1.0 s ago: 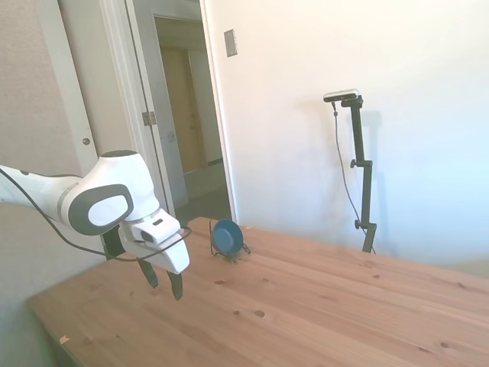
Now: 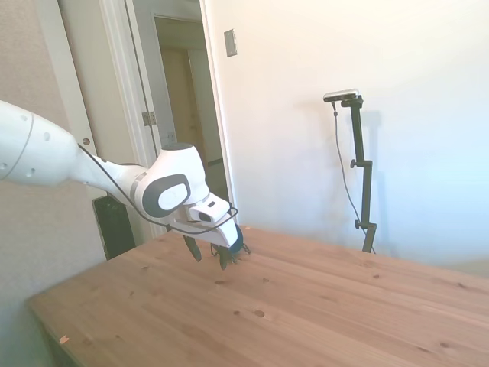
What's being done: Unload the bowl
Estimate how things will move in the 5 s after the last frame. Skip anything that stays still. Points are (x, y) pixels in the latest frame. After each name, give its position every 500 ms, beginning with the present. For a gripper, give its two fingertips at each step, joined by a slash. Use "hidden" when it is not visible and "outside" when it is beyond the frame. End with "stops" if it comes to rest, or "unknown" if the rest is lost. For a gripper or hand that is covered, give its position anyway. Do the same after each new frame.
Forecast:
blue bowl: (227, 237) (227, 237) (227, 237) (227, 237) (227, 237) (227, 237) (227, 234) (227, 233) (216, 232) (211, 273) (216, 292)
gripper: (223, 267)/(200, 260) (230, 252)/(207, 247) (230, 241)/(207, 239) (230, 239)/(207, 239) (226, 236)/(203, 236) (220, 232)/(204, 233) (215, 233)/(210, 233) (210, 226)/(210, 226) (197, 227)/(197, 227) (187, 263)/(187, 263) (199, 297)/(199, 297)

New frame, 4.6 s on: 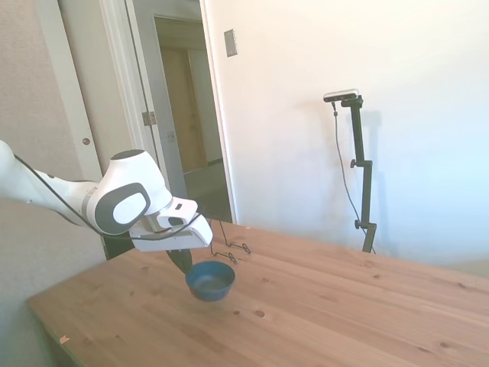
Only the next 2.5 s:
blue bowl: (210, 281) (217, 295) (224, 309) stops
gripper: (189, 270)/(189, 270) (200, 301)/(200, 301) (203, 302)/(203, 302) (206, 301)/(198, 302) (209, 294)/(190, 291) (213, 279)/(192, 270)

